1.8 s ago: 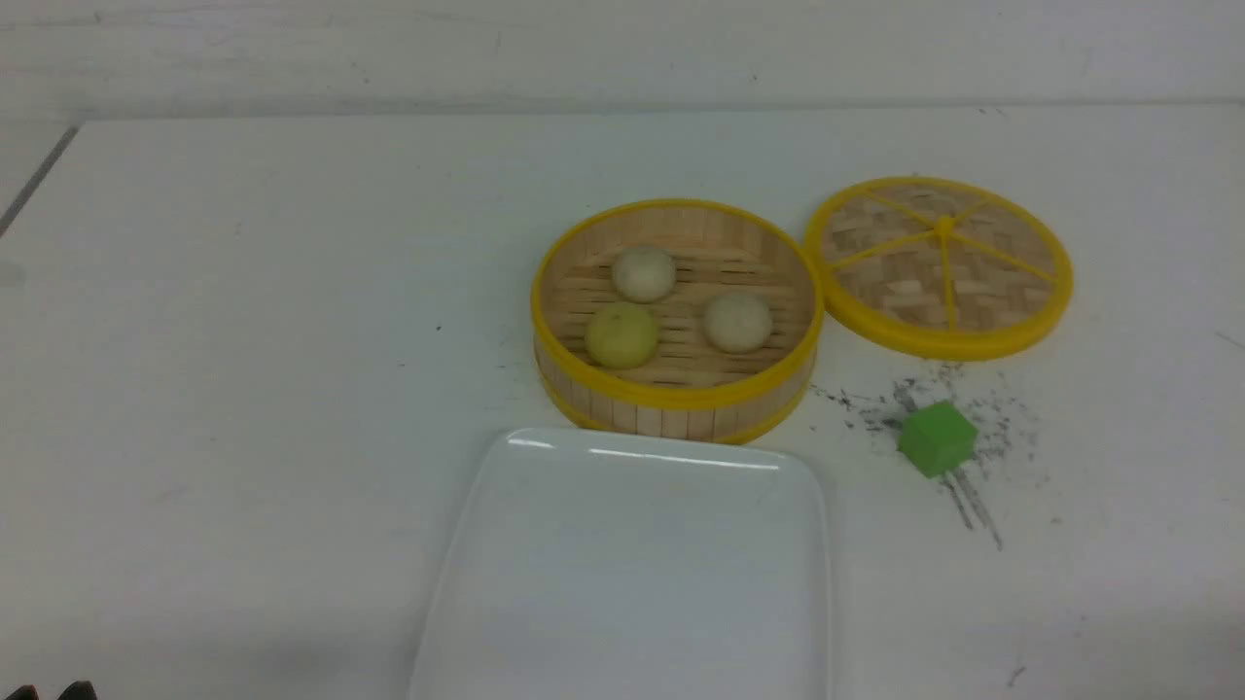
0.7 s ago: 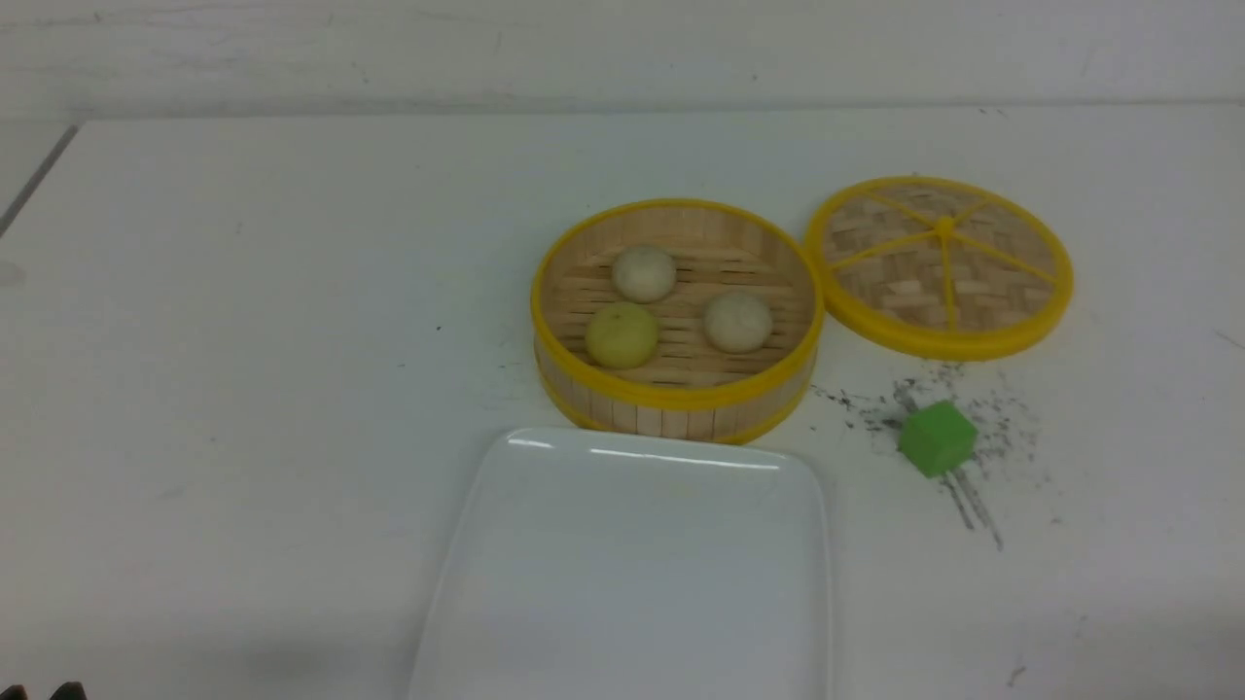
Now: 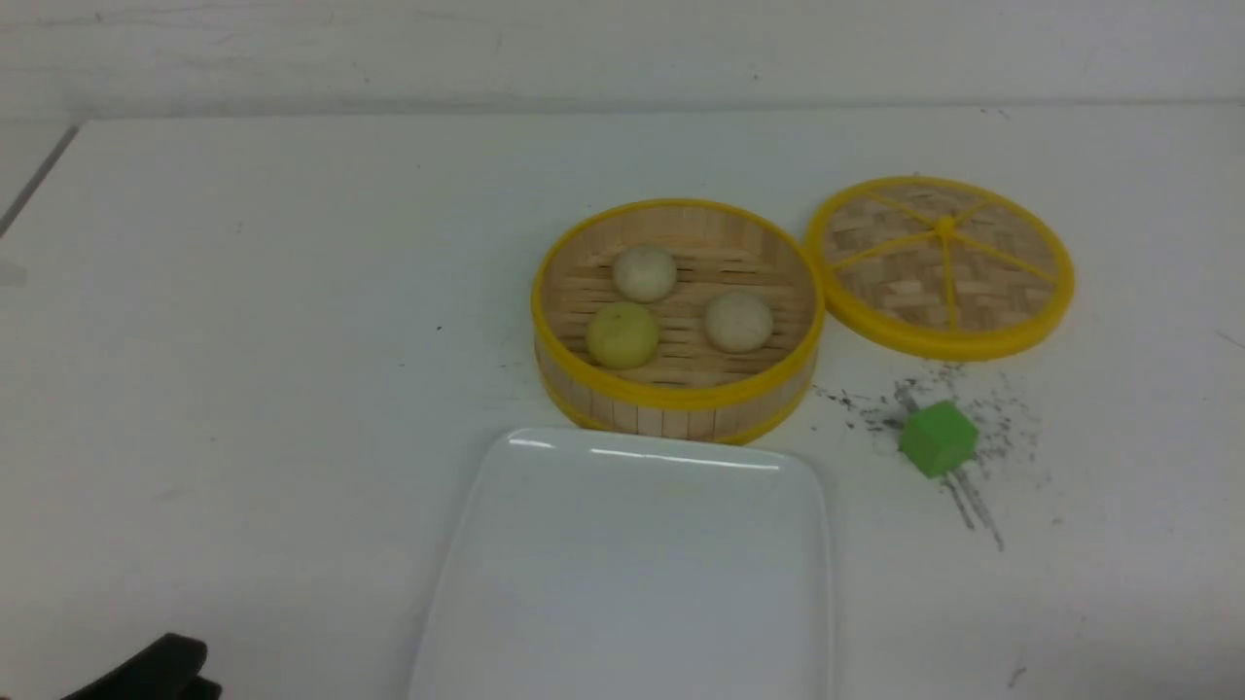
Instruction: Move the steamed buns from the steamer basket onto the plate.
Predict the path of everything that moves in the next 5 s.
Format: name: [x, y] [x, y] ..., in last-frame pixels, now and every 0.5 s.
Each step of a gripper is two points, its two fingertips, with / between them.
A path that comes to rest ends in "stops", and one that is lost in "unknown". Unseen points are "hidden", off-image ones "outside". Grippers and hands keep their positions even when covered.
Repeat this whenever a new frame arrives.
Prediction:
white steamed bun: [737, 321] [737, 321] [737, 321] [737, 321] [766, 328] [796, 334] [773, 454] [715, 628] stops
robot's left gripper: [186, 688]/[173, 652] outside [303, 641]/[303, 641] [301, 628]/[304, 627] [290, 639]/[303, 636] [284, 643]/[303, 638] [273, 647]/[297, 642] [259, 576]/[290, 568] [455, 388]/[512, 380] [600, 303]/[652, 299] [613, 330]/[639, 330]
robot's right gripper: outside outside [1016, 523]/[1028, 523] [772, 360]/[805, 343] [706, 329]/[759, 303] [754, 278]/[756, 277] [749, 545]/[756, 540] [696, 564]/[754, 516] [1107, 478]/[1107, 478] [1178, 557]/[1179, 556] [1164, 552]/[1167, 551]

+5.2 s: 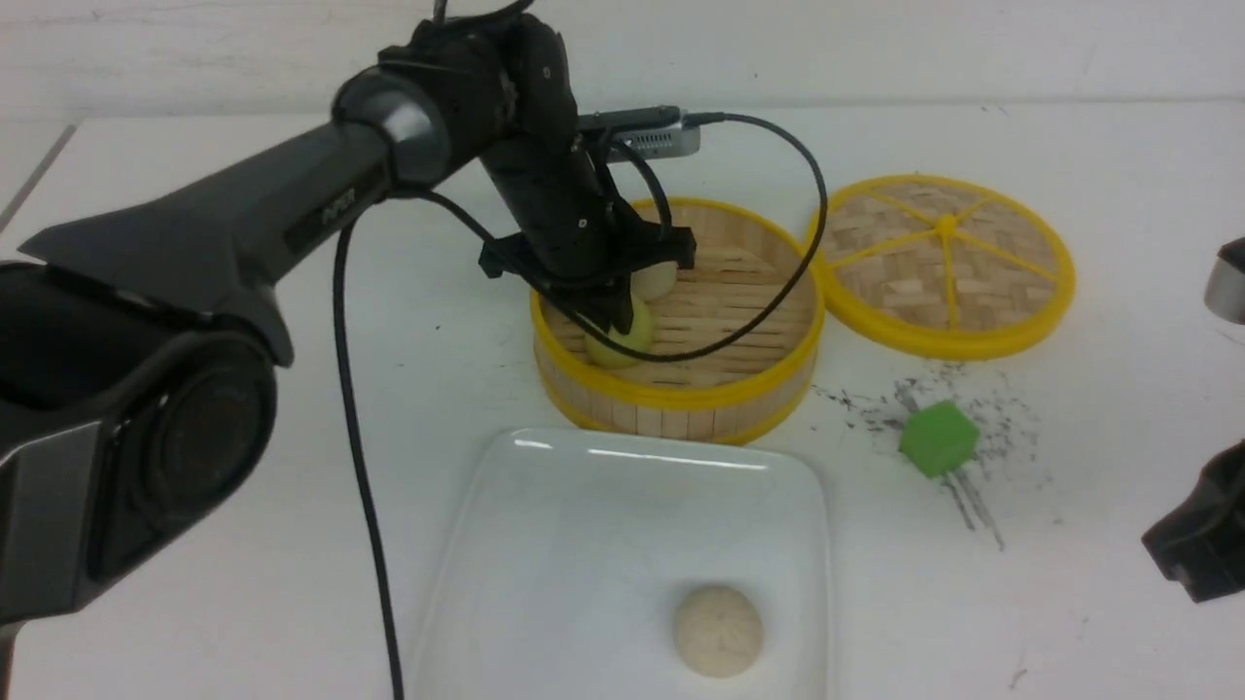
yellow steamed bun: [619, 331] [477, 101] [488, 482] [557, 551] [592, 562] [607, 569] stops
white steamed bun: [644, 272] [644, 272] [644, 272] [644, 272] [644, 272] [641, 271] [559, 54] [469, 512] [509, 621] [519, 639] [501, 659]
robot's left gripper: [622, 321]/[625, 321] [468, 95]/[472, 95] [455, 479]/[472, 479] [474, 420]/[550, 420] [599, 228]/[664, 224] [627, 275]/[660, 274] outside [431, 581]/[437, 581] [483, 625]/[530, 622] [470, 533]/[554, 535] [476, 537]/[541, 540]
robot's right gripper: [1162, 553]/[1165, 551] [1158, 553]/[1162, 551] [1152, 554]/[1158, 551] [1150, 555]/[1158, 551] [1144, 553]/[1154, 548] [1135, 540]/[1148, 534] [1135, 543]/[1150, 535] [1134, 544]/[1152, 535] [1165, 515]/[1187, 505] outside outside

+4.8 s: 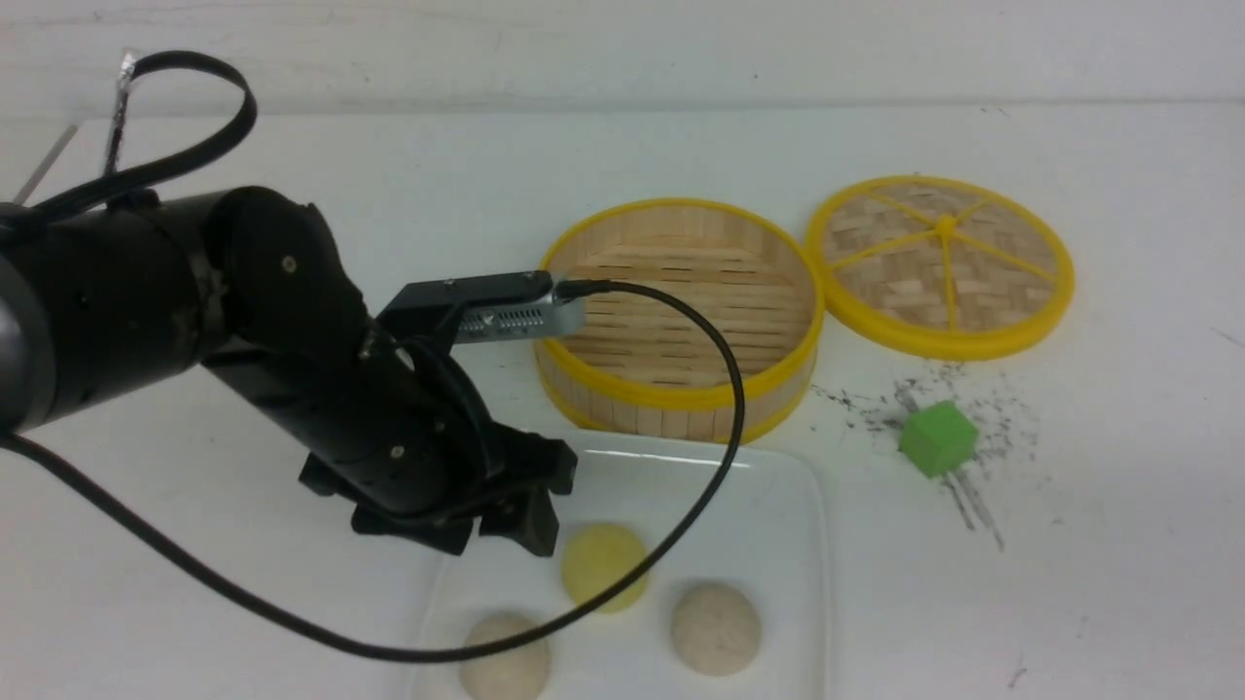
robot's left gripper: [470, 536]/[548, 539] [491, 537]/[525, 538] [503, 536]/[503, 536] [455, 469]/[455, 469] [94, 424]/[94, 424] outside outside [84, 628]/[91, 628] outside stops

